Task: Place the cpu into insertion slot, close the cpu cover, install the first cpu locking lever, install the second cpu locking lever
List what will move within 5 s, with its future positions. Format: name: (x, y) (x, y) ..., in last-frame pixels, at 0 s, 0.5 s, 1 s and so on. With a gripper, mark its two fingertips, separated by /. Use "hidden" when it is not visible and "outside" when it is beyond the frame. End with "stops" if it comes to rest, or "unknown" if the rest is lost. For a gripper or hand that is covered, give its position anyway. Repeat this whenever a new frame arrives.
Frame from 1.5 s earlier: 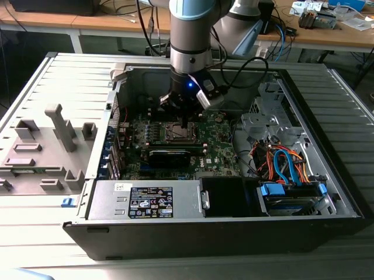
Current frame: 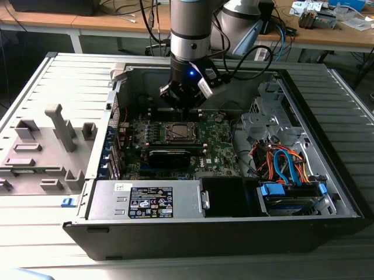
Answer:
gripper: (185, 118)/(185, 118) (185, 118)/(185, 118) (185, 118)/(185, 118) (185, 119)/(185, 119) (185, 121)/(185, 121) (186, 123)/(186, 123) (186, 125)/(186, 125) (186, 127)/(186, 127) (186, 129)/(186, 129) (186, 132)/(186, 132) (186, 134)/(186, 134)

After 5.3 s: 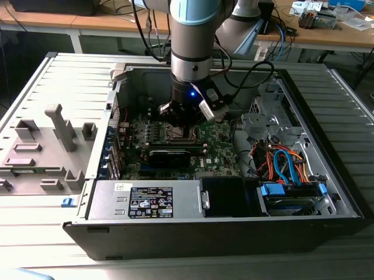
metal CPU locking lever: (178, 134) (178, 135) (178, 137) (177, 139) stops
gripper: (186, 136)/(186, 136) (184, 137)/(184, 137) (182, 139)/(181, 139) (179, 140)/(178, 140) (176, 141)/(176, 141) (174, 140)/(174, 140) (171, 140)/(171, 140) (169, 141)/(169, 141) (168, 141)/(168, 141) (166, 142)/(166, 142) (166, 143)/(165, 143)

